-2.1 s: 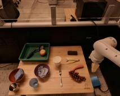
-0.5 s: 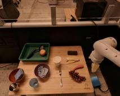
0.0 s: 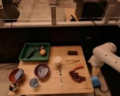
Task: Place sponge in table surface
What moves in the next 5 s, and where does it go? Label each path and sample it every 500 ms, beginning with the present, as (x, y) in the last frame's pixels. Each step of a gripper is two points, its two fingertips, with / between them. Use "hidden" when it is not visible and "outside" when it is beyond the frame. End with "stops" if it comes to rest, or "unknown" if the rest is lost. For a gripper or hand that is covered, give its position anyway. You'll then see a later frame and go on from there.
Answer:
robot's right gripper: (94, 74)/(89, 61) (95, 79)/(89, 65) (92, 76)/(84, 62) (79, 70)/(69, 57) (65, 68)/(53, 56) (51, 68)/(39, 56) (51, 65)/(39, 54) (50, 63)/(38, 54) (49, 63)/(36, 54) (47, 63)/(34, 55) (34, 65)/(17, 59)

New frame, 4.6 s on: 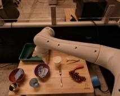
robot's right gripper: (46, 63)/(32, 55) (30, 65)/(13, 60) (21, 70)/(2, 67) (19, 73)/(10, 71) (17, 73)/(16, 73) (19, 74)/(18, 73) (23, 73)/(21, 73) (27, 73)/(23, 72) (27, 72)/(14, 69) (27, 71)/(12, 68) (27, 71)/(12, 69)

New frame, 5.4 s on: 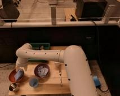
blue sponge: (19, 75) (19, 75) (19, 75) (18, 75) (17, 75) (18, 74) (21, 73) (23, 71) (25, 68) (26, 66) (28, 66)
robot's right gripper: (24, 71)/(13, 71) (23, 71)/(12, 72) (22, 71)/(14, 72) (22, 71)/(14, 73) (19, 72)/(18, 72) (21, 71)/(20, 71) (24, 70)/(24, 70) (28, 68)/(27, 68) (29, 67)/(29, 66) (30, 65)/(30, 65) (32, 65)/(31, 64)

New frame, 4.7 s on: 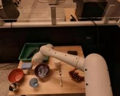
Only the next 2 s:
blue sponge: (27, 66) (28, 66) (27, 66) (28, 67) (28, 68)
robot's right gripper: (31, 65)/(30, 65) (32, 65)/(31, 64) (31, 65)/(30, 64) (31, 66)/(29, 65) (33, 67)/(27, 65)

